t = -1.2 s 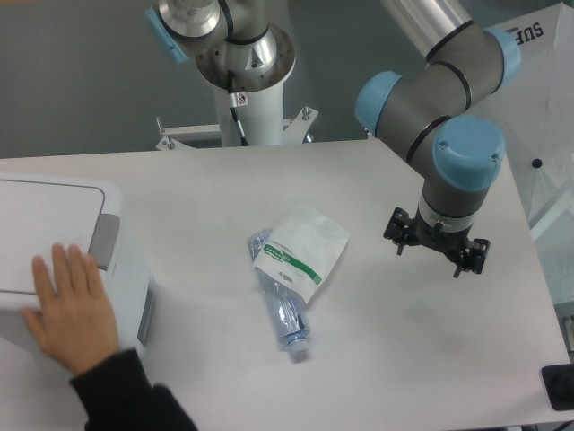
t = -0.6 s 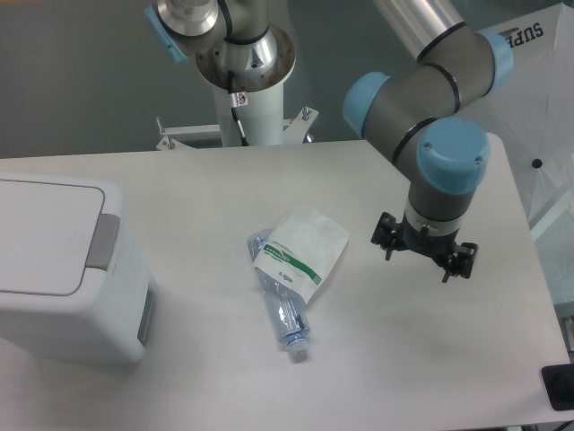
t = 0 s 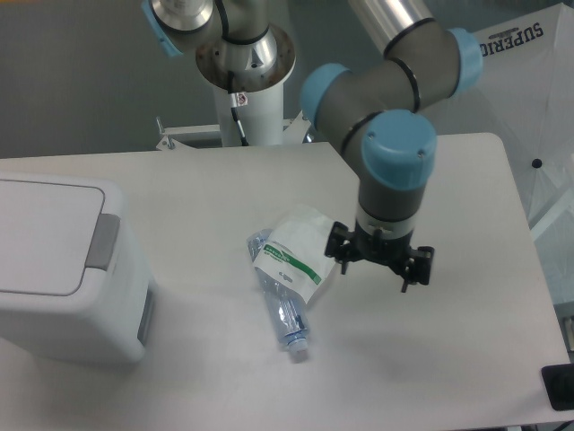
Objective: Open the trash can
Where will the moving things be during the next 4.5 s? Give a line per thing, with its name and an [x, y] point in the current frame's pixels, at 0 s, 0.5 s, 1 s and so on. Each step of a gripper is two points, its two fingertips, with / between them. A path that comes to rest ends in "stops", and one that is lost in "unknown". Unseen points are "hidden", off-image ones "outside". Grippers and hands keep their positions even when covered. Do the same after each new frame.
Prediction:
gripper: [404, 286]/[348, 271] [342, 276]/[283, 259] [243, 286]/[177, 266] [193, 263]/[123, 244] [162, 265]/[94, 244] [165, 265]/[98, 245] [167, 266]/[101, 245] [167, 266]/[101, 246] [194, 266]/[126, 248] [290, 265]/[224, 254]

